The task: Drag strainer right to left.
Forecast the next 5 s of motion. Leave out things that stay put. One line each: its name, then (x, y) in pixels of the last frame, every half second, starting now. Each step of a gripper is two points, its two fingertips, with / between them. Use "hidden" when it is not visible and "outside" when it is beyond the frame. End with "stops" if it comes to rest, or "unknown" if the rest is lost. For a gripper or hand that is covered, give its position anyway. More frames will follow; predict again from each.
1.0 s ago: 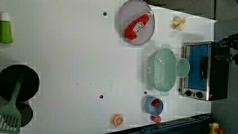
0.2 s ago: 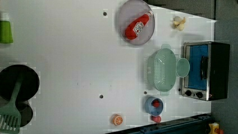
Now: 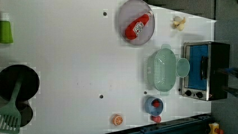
green oval strainer: (162, 70) (162, 70) (162, 70) (161, 70) (153, 72) (146, 73) (137, 75) (126, 75) (113, 74) (104, 72) (96, 76)
black robot gripper: (216, 71)/(222, 88) (176, 70)/(180, 86) (157, 67)/(159, 82) (154, 62)/(154, 78) (146, 65)/(146, 81) (137, 67)/(137, 83) (127, 67)/(127, 84) (115, 66)/(114, 84) (100, 63)/(99, 84) (89, 61)/(89, 81) (78, 67)/(81, 87)

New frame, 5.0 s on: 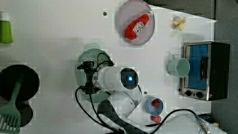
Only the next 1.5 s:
black robot gripper: (77, 68)/(80, 88) (101, 60)/(105, 80) (122, 52)/(128, 73) outside

